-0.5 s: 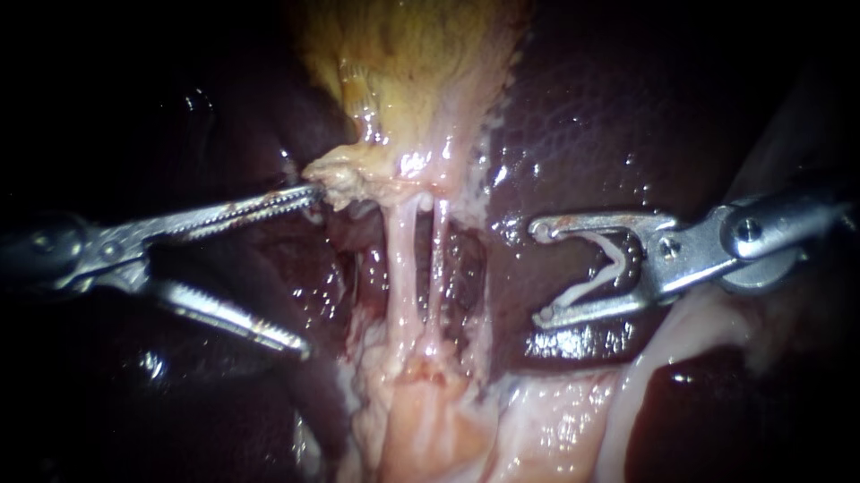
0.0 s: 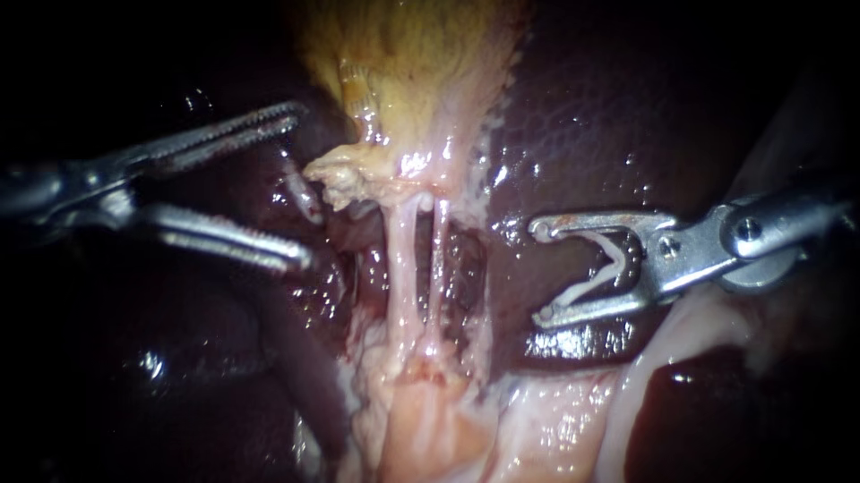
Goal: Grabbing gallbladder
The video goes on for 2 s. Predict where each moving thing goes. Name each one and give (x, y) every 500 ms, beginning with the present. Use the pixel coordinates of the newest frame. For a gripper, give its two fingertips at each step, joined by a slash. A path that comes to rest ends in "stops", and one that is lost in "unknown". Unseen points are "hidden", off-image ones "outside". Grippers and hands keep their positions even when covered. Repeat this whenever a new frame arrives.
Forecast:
yellow-green gallbladder: (414, 89) (414, 89) (406, 84) (396, 78) (390, 75)
left gripper: (300, 111)/(310, 260) (343, 149)/(362, 216) (332, 148)/(346, 186) (308, 138)/(314, 159) (293, 131)/(294, 144)

